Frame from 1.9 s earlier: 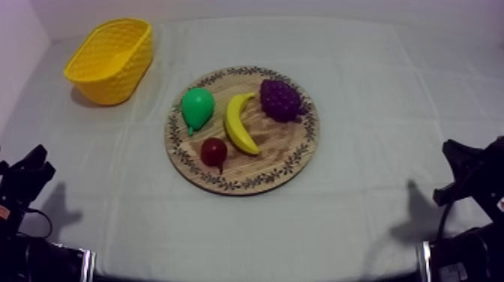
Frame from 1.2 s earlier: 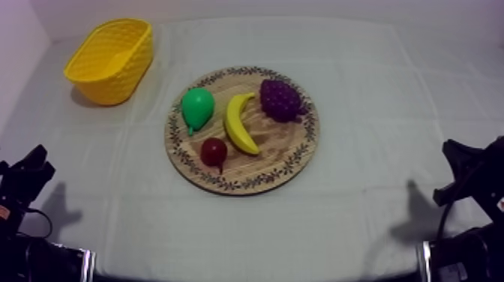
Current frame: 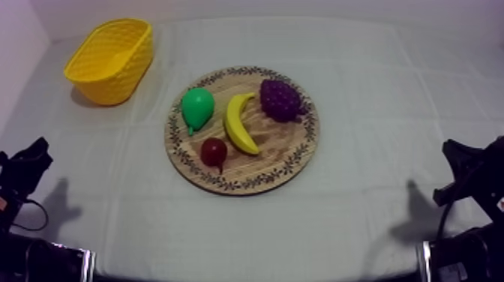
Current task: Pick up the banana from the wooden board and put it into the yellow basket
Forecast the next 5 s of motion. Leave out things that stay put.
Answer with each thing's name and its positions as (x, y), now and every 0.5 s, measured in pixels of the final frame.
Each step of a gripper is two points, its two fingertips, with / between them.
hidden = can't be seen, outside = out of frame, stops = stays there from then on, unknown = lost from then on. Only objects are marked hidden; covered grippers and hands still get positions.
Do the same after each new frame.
robot's left gripper: (46, 142)/(46, 142) (61, 72)/(61, 72) outside (160, 4)/(160, 4) (225, 58)/(225, 58) (234, 95)/(235, 95) (235, 90)/(235, 90) (232, 93)/(232, 93) (220, 91)/(249, 90) (209, 97)/(259, 94) (209, 111)/(258, 109)

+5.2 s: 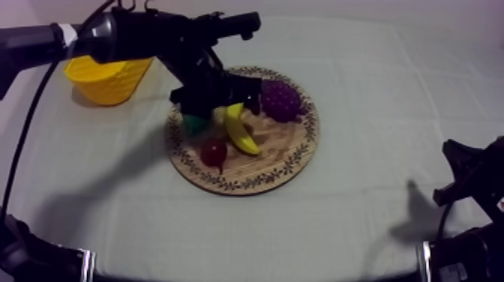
yellow banana: (238, 124) (238, 124) (238, 124) (238, 125) (239, 127) (239, 121) (239, 101) (198, 33) (124, 8) (99, 21) (107, 45)
robot's left gripper: (209, 116)/(257, 115) (215, 121)/(263, 120) (217, 121)/(261, 119) (220, 125)/(255, 123) (226, 127)/(245, 125) (228, 125)/(245, 124) (226, 95)/(244, 93) (181, 31)/(198, 27) (102, 8)/(118, 3) (92, 26)/(106, 22) (103, 52)/(116, 49)

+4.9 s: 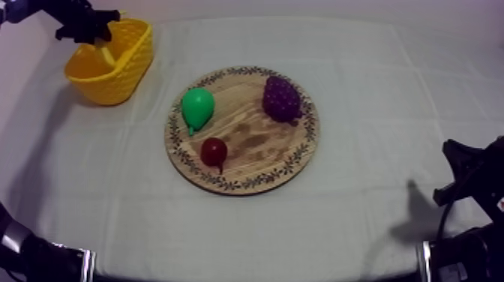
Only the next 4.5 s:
yellow banana: (106, 42) (111, 57) (113, 64) (113, 66) stops
robot's left gripper: (100, 47)/(114, 44) (108, 63)/(121, 60) (110, 70)/(124, 68) (109, 73)/(124, 70) (109, 72)/(125, 69) (113, 60)/(115, 59) (100, 21)/(101, 21) outside (44, 87)/(45, 87) (45, 133)/(45, 133)

